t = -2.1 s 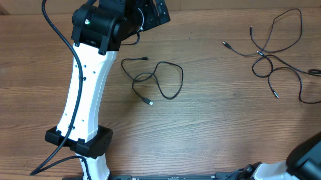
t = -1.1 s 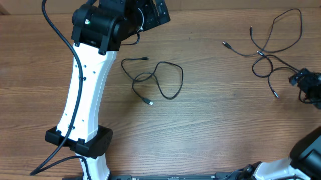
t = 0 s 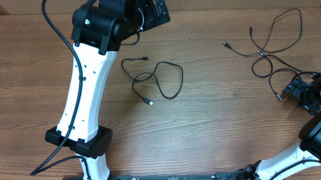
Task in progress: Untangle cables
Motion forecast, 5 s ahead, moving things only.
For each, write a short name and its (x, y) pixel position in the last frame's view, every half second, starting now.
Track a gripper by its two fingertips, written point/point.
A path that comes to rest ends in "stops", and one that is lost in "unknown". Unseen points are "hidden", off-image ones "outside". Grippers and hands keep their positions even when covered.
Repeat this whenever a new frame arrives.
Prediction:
robot's right gripper: (287, 90)/(306, 106) (291, 86)/(310, 102) (299, 75)/(318, 90) (293, 72)/(312, 86) (283, 66)/(298, 77) (243, 54)/(260, 58) (201, 69)/(217, 68) (178, 77)/(194, 75) (175, 79)/(192, 78) (168, 82)/(184, 81) (170, 83)/(181, 83)

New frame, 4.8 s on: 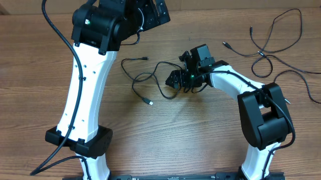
short black USB cable: (153, 80) (155, 80) (169, 80) (205, 68) (209, 75) (219, 91) (250, 97) (278, 100) (291, 103) (297, 105) (304, 106)
robot's right gripper: (168, 83)/(182, 82) (178, 84)/(178, 84) (194, 75)/(194, 75) (209, 45)/(209, 45) (221, 52)/(221, 52) (240, 70)/(240, 70) (276, 78)/(276, 78) (312, 91)/(312, 91) outside outside outside

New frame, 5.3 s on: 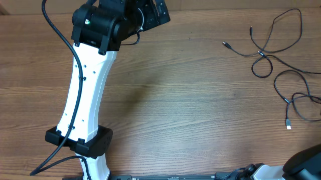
robot's left gripper: (138, 23)/(167, 10) (138, 23)/(167, 10) (138, 23)/(167, 10) (138, 23)/(167, 10) (138, 23)/(167, 10) (138, 23)/(167, 10) (138, 23)/(167, 10) (138, 23)/(166, 10) (137, 32)/(165, 20) (132, 29)/(161, 18) (144, 23)/(172, 19)
robot's right gripper: outside outside outside (302, 65)/outside (241, 56)/(263, 62) (222, 62)/(243, 64) stops

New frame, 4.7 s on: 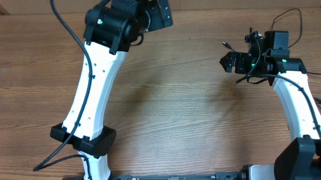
robot's left gripper: (138, 19)/(168, 11) (143, 26)/(171, 24) (133, 33)/(162, 39) (113, 53)/(142, 59) (99, 73)/(128, 79) (94, 92)/(122, 97) (95, 101)/(121, 103) (90, 105)/(116, 106) stops

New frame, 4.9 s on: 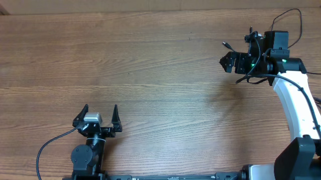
robot's right gripper: (222, 62)/(243, 64) (222, 62)/(243, 64) (222, 62)/(243, 64) (222, 62)/(243, 64) (222, 62)/(243, 64) (222, 62)/(243, 64) (222, 62)/(243, 64) (225, 62)/(248, 64) (224, 63)/(246, 64) (219, 59)/(244, 56) (220, 81)/(246, 75)

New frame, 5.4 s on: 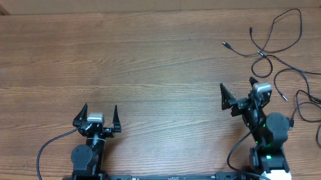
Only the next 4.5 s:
robot's right gripper: (222, 86)/(248, 79) (219, 98)/(244, 90) (219, 105)/(244, 98) (222, 105)/(248, 98) (222, 105)/(248, 98) (224, 103)/(251, 98) (232, 100)/(259, 99) stops

